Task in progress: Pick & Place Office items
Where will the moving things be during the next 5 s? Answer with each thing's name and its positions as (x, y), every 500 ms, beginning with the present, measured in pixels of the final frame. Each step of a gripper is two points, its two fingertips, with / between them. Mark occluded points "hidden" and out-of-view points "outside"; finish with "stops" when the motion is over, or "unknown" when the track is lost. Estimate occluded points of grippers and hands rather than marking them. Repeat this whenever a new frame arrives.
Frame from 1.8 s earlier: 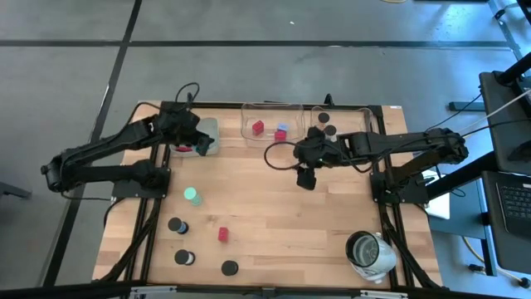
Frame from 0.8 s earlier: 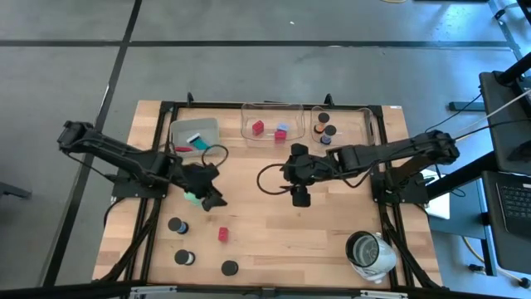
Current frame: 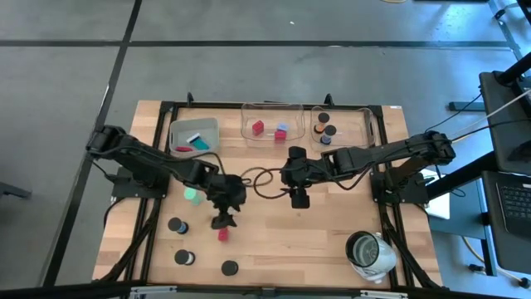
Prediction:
red block: (223, 234) (223, 234) (223, 234) (223, 234) hidden hidden hidden (249, 150) (254, 128) (255, 131) (255, 132)
robot's left gripper: (239, 212)/(236, 226) (237, 220)/(223, 228) (231, 231)/(217, 234) (232, 231)/(218, 234) (234, 233)/(222, 236) (233, 230)/(227, 233) (241, 199)/(238, 205) (248, 147)/(247, 154) (254, 125)/(255, 131) stops
robot's right gripper: (281, 189)/(280, 173) (283, 189)/(282, 173) (281, 188)/(282, 172) (281, 188)/(283, 172) (282, 188)/(282, 172) (282, 188)/(282, 172) (283, 188)/(285, 173) (286, 188)/(289, 173) (286, 186)/(289, 171) (286, 181)/(288, 166) (286, 180)/(288, 165)

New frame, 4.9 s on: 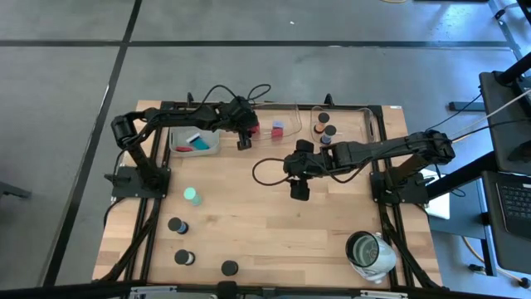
mint green hourglass: (192, 196) (192, 196) (192, 196) (192, 196) (192, 196) (192, 196) (192, 196) (192, 196) (211, 185) (235, 174) (244, 172)
robot's left gripper: (254, 126)/(255, 133) (252, 118)/(254, 127) (225, 161)/(227, 168) (207, 182)/(212, 194) (191, 183)/(193, 199) (186, 185)/(187, 201) (193, 187)/(193, 203) (193, 188)/(194, 201) (203, 180)/(205, 191) (229, 167)/(231, 180) (235, 165)/(237, 179)
robot's right gripper: (286, 180)/(288, 165) (286, 180)/(288, 165) (286, 180)/(288, 165) (280, 181)/(282, 166) (279, 181)/(281, 166) (279, 181)/(281, 166) (279, 181)/(281, 166) (279, 181)/(281, 166) (279, 181)/(281, 166) (263, 181)/(266, 166) (260, 184)/(260, 170)

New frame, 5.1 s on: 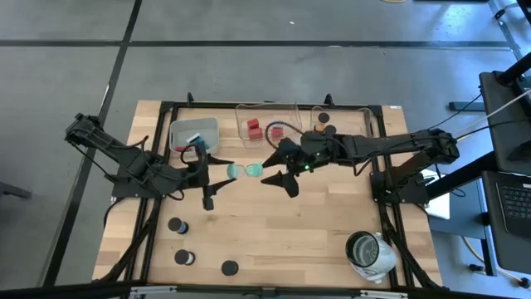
mint green hourglass: (245, 171) (247, 174) (253, 209) (258, 233) (259, 240) (260, 245) (260, 245) (260, 245) (263, 232) (289, 179) hidden
robot's right gripper: (260, 180)/(261, 166) (262, 173)/(262, 157) (266, 182)/(257, 165) (266, 184)/(259, 167) (275, 211)/(268, 191) (273, 244)/(263, 225) (269, 250)/(260, 233) (269, 247)/(261, 234) (267, 241)/(262, 231) (292, 187)/(293, 175) (348, 144)/(358, 137)

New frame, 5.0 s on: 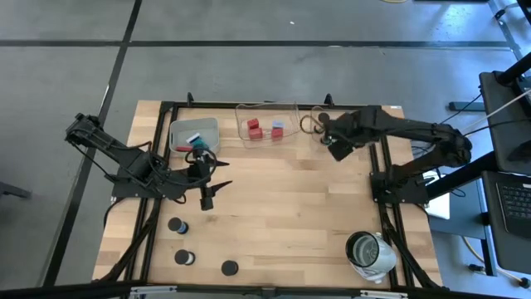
mint green hourglass: hidden (355, 130) (352, 131) (348, 131) (346, 131) (345, 133) stops
robot's left gripper: (230, 165)/(232, 181) (227, 163)/(230, 179) (223, 156)/(227, 172) (221, 156)/(225, 170) (221, 156)/(225, 171) (221, 156)/(225, 171) (221, 156)/(225, 170) (221, 158)/(225, 173) (220, 176)/(223, 190) (234, 229)/(230, 248) (236, 257)/(226, 276)
robot's right gripper: (348, 144)/(358, 137) (354, 138)/(364, 132) (347, 142)/(356, 137) (343, 141)/(352, 136) (339, 140)/(348, 135) (339, 136)/(348, 131) (338, 134)/(348, 128) (335, 125)/(346, 118) (298, 148)/(304, 137) (288, 179)/(295, 166) (288, 195)/(295, 182)

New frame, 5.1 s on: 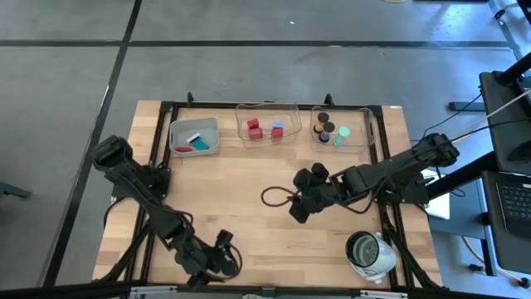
pink hourglass with black caps: (230, 267) (230, 267) (230, 267) (230, 267) (233, 253) (241, 213) (250, 187) (251, 165) (248, 159) (247, 155) (251, 151)
robot's left gripper: (236, 262)/(225, 280) (238, 263)/(227, 281) (238, 262)/(227, 280) (236, 263)/(227, 277) (236, 255)/(230, 268) (239, 207)/(239, 220) (247, 182)/(247, 195) (244, 154)/(248, 167) (239, 146)/(241, 160) (237, 150)/(237, 165) (241, 147)/(242, 163)
robot's right gripper: (288, 197)/(295, 185) (288, 201)/(295, 188) (288, 201)/(295, 188) (287, 200)/(295, 187) (287, 200)/(295, 187) (286, 186)/(294, 173) (285, 174)/(293, 162) (274, 152)/(278, 137) (278, 149)/(276, 133) (278, 154)/(274, 134) (274, 156)/(270, 131)

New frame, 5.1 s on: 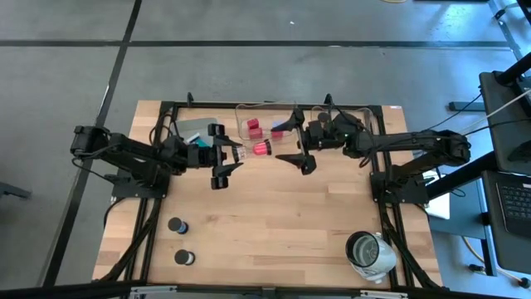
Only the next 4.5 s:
pink hourglass with black caps: (251, 150) (259, 150) (261, 149) (264, 147) (267, 147) (267, 147) (267, 147) (267, 147) (267, 145) (286, 120)
robot's left gripper: (242, 146)/(243, 162) (250, 146)/(250, 162) (251, 144)/(252, 160) (255, 142)/(256, 158) (258, 142)/(258, 158) (258, 142)/(259, 158) (259, 142)/(259, 158) (258, 142)/(259, 158) (260, 140)/(260, 160) (244, 113)/(250, 134)
robot's right gripper: (275, 155)/(271, 130) (273, 157)/(269, 131) (274, 156)/(269, 129) (273, 154)/(270, 127) (273, 155)/(269, 128) (272, 155)/(269, 130) (271, 152)/(269, 133) (271, 150)/(269, 137) (271, 150)/(269, 137) (278, 122)/(281, 112)

